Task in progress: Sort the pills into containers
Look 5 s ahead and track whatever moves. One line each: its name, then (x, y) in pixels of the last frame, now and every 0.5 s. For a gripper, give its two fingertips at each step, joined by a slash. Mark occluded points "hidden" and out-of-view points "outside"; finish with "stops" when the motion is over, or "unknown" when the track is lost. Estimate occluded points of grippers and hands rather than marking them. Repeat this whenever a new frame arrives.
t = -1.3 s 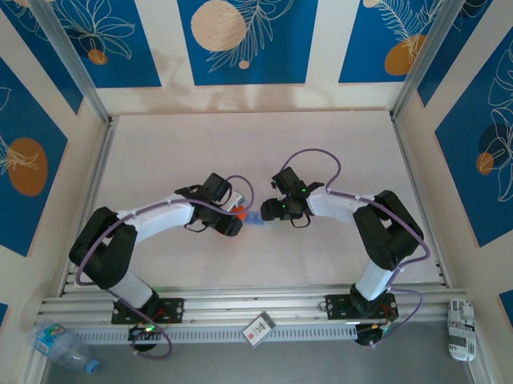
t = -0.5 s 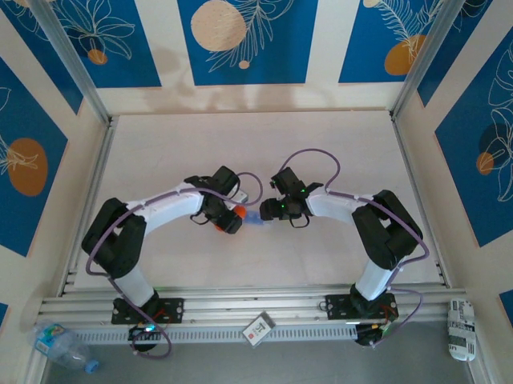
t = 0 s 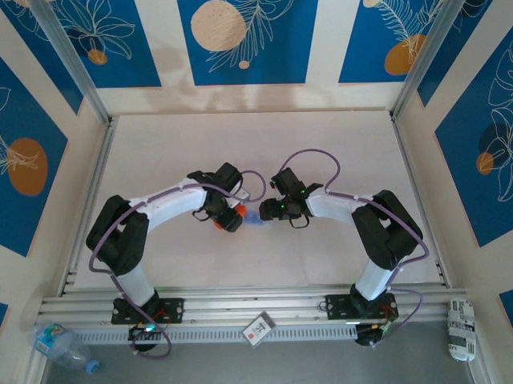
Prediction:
orange pill bottle: (230, 217) (231, 217) (232, 216) (232, 216) (232, 217) (232, 217) (233, 216) (235, 214) (238, 195) (242, 164) (242, 163)
robot's left gripper: (224, 218)/(234, 227) (224, 218)/(234, 227) (224, 216)/(233, 226) (225, 217)/(235, 227) (226, 217)/(235, 226) (225, 218)/(234, 228) (225, 219)/(234, 229) (225, 219)/(235, 228) (233, 199)/(244, 208) (236, 165)/(248, 174) (242, 155)/(251, 168)
robot's right gripper: (264, 214)/(281, 212) (264, 214)/(281, 212) (264, 214)/(280, 212) (264, 214)/(280, 212) (264, 214)/(280, 212) (264, 214)/(280, 212) (263, 214)/(279, 213) (263, 214)/(279, 213) (269, 195)/(286, 196) (292, 169)/(309, 173) (301, 182)/(322, 186)

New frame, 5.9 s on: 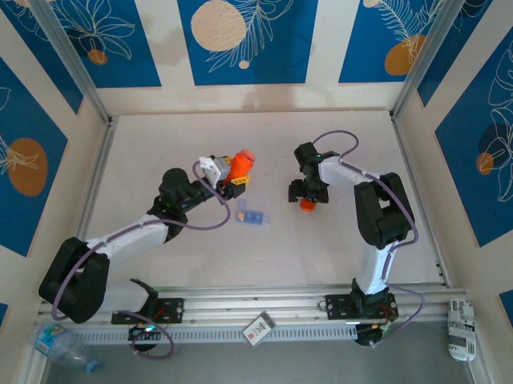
orange pill bottle: (239, 166) (239, 167) (240, 170) (243, 171) (246, 171) (247, 172) (247, 175) (247, 178) (247, 180) (246, 180) (244, 177)
orange bottle cap: (308, 204) (308, 204) (308, 204) hidden (274, 159) (265, 168) (263, 167) (261, 170) (261, 172) (258, 174) (252, 171)
robot's left gripper: (239, 162)/(248, 175) (239, 164)/(248, 177) (239, 164)/(248, 177) (243, 167)/(251, 180) (246, 166)/(253, 179) (247, 168)/(254, 182) (248, 171)/(254, 184) (248, 173)/(254, 186) (248, 176)/(254, 190) (248, 177)/(253, 191) (242, 173)/(248, 187)
robot's right gripper: (296, 200)/(316, 201) (300, 206)/(316, 206) (297, 198)/(309, 198) (276, 152)/(287, 153) (270, 160)/(278, 161) (260, 170)/(268, 171) (260, 170)/(267, 170) (258, 171)/(265, 171) (259, 175)/(265, 176) (255, 178)/(262, 178) (248, 173)/(255, 176)

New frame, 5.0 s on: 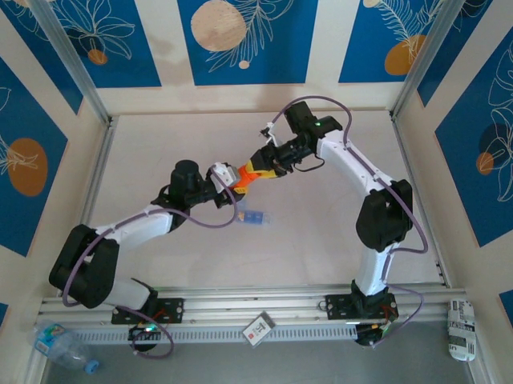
orange bottle cap: (252, 171) (255, 171) (259, 166) (257, 166) (256, 166) (256, 166) (256, 165) (252, 164) (252, 164) (252, 159) (254, 158)
robot's left gripper: (241, 173)/(248, 187) (242, 171)/(249, 185) (247, 168)/(254, 182) (249, 173)/(254, 186) (251, 173)/(255, 186) (251, 173)/(255, 186) (251, 173)/(255, 186) (247, 170)/(253, 183) (240, 171)/(249, 184) (241, 164)/(250, 177) (251, 165)/(255, 179)
robot's right gripper: (248, 173)/(255, 176) (243, 171)/(253, 178) (259, 156)/(272, 168) (270, 151)/(284, 149) (255, 163)/(270, 157) (253, 165)/(265, 160) (253, 166)/(262, 162) (251, 163)/(260, 162) (247, 164)/(257, 166) (266, 146)/(282, 155) (262, 150)/(277, 144)

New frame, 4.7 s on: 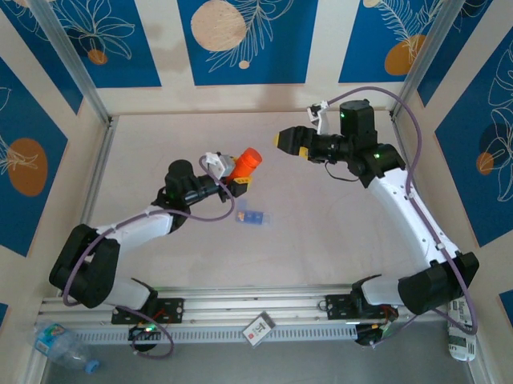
robot's right gripper: (274, 142)/(289, 147) (255, 157)/(269, 149) (254, 163)/(262, 158) (251, 162)/(260, 162) (250, 161)/(259, 165) (258, 151)/(275, 158) (253, 154)/(269, 147) (247, 166)/(259, 159) (250, 165)/(266, 156) (253, 162)/(266, 154) (254, 162)/(261, 158)

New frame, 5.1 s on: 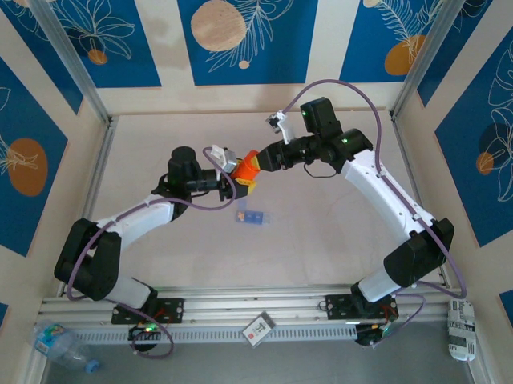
orange pill bottle: (246, 169) (247, 171) (247, 170) (246, 168) (244, 166) (244, 167) (244, 167) (244, 168) (240, 160) (243, 163) (244, 164)
orange bottle cap: (254, 160) (254, 162) (254, 162) (253, 160) (252, 158) (252, 158) (252, 159) (252, 161) (248, 150) (252, 154) (252, 155)
robot's left gripper: (252, 169)/(256, 182) (248, 171)/(255, 184) (243, 166)/(253, 179) (245, 161)/(255, 174) (248, 162)/(254, 175) (251, 167)/(255, 180) (247, 167)/(254, 179) (242, 166)/(251, 178) (244, 159)/(251, 171) (252, 164)/(254, 177) (252, 166)/(254, 179)
robot's right gripper: (254, 162)/(261, 158) (252, 164)/(260, 164) (252, 162)/(261, 165) (257, 142)/(274, 152) (258, 151)/(274, 144) (249, 161)/(259, 154) (247, 159)/(256, 158) (247, 158)/(257, 161) (259, 141)/(275, 141) (247, 156)/(260, 144) (250, 157)/(257, 151)

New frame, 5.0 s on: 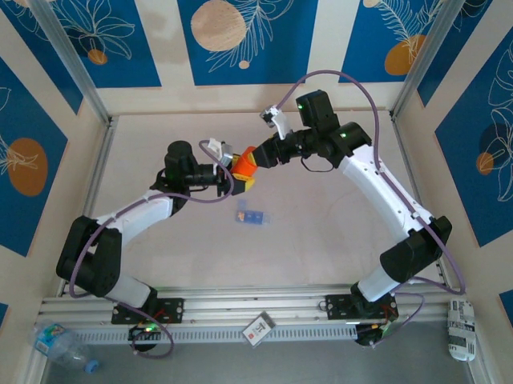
robot's left gripper: (252, 166)/(254, 178) (247, 168)/(252, 180) (241, 170)/(250, 182) (245, 161)/(253, 174) (250, 161)/(254, 174) (252, 165)/(255, 178) (250, 167)/(254, 179) (244, 171)/(252, 183) (243, 166)/(252, 177) (245, 160)/(251, 172) (250, 163)/(254, 176)
robot's right gripper: (250, 158)/(258, 151) (246, 157)/(254, 155) (245, 160)/(255, 162) (248, 142)/(264, 148) (254, 149)/(269, 141) (249, 157)/(259, 149) (248, 158)/(255, 154) (245, 160)/(255, 162) (244, 154)/(257, 159) (260, 134)/(276, 136) (246, 153)/(258, 143)

